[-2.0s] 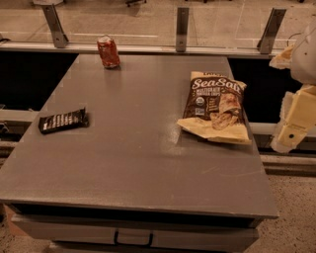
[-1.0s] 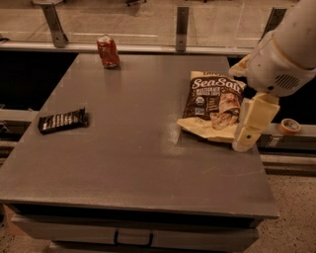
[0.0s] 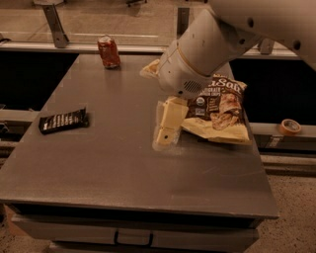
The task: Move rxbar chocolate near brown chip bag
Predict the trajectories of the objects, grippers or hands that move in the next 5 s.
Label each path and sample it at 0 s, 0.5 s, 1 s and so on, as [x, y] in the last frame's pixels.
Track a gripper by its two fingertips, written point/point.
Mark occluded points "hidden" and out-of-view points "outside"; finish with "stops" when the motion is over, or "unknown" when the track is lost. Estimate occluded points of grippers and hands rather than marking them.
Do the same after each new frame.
robot gripper with yellow fingers: [159, 147]/[141, 73] [162, 148]/[142, 74] [145, 146]/[125, 75] [117, 143]/[101, 75] [89, 139]/[76, 75] [74, 136]/[68, 79] [67, 134]/[68, 87] [65, 131]/[65, 99] [63, 129]/[63, 111] stops

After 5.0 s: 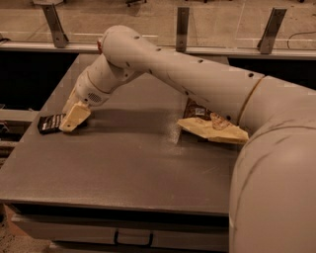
robot gripper with yellow fingers: [63, 129]/[63, 111] [63, 129]/[63, 111] [63, 129]/[63, 111] [63, 129]/[63, 111] [63, 129]/[64, 107] [66, 130]/[70, 99] [78, 133]/[84, 85] [78, 128]/[86, 75] [74, 130]/[83, 77] [70, 130]/[77, 85] [66, 126]/[68, 104]

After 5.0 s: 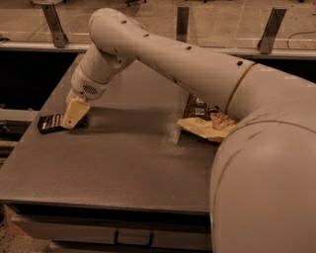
black rxbar chocolate bar: [63, 122] [66, 117] [80, 111] [115, 96] [140, 90] [162, 89] [171, 90] [171, 94] [170, 97] stops
robot gripper with yellow fingers: [66, 126]/[68, 104] [72, 121]/[72, 106] [87, 114]/[86, 100] [119, 88]/[118, 82] [145, 80]/[143, 76] [168, 80]/[166, 76] [179, 83]/[177, 78] [176, 95]/[177, 70] [173, 106]/[178, 62] [188, 98]/[197, 53] [220, 80]/[237, 32]

